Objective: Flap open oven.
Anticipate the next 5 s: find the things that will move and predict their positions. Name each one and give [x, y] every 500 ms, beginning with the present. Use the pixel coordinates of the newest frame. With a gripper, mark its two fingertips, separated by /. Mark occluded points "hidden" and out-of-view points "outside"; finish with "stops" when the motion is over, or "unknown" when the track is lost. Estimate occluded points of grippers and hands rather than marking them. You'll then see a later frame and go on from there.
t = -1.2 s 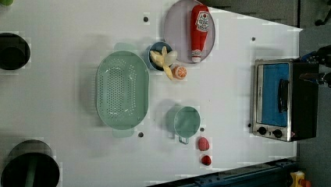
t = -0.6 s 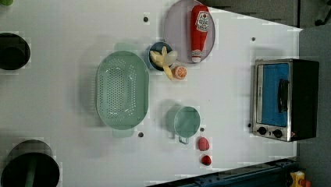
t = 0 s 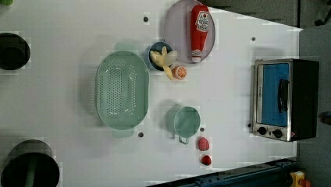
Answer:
blue oven door with black handle: [275, 95] [275, 95] [275, 95] [275, 95] [275, 95] [275, 95] [275, 95] [274, 95] [268, 95] [259, 94] [250, 94]
robot gripper: [321, 120]/[319, 115] [315, 115]/[314, 111] [310, 110]/[310, 107] [301, 105]/[303, 103] [291, 101]/[294, 100] [283, 99]/[287, 98] [281, 98]/[284, 98] [278, 98]/[281, 97] [266, 96]/[270, 95] [249, 94]/[253, 93] [234, 93]/[238, 93]

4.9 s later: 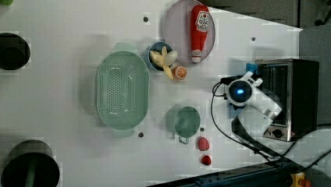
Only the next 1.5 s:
robot gripper: [234, 93]/[238, 93] [231, 93]/[235, 93] [232, 90]/[235, 88] [235, 84]/[237, 80]

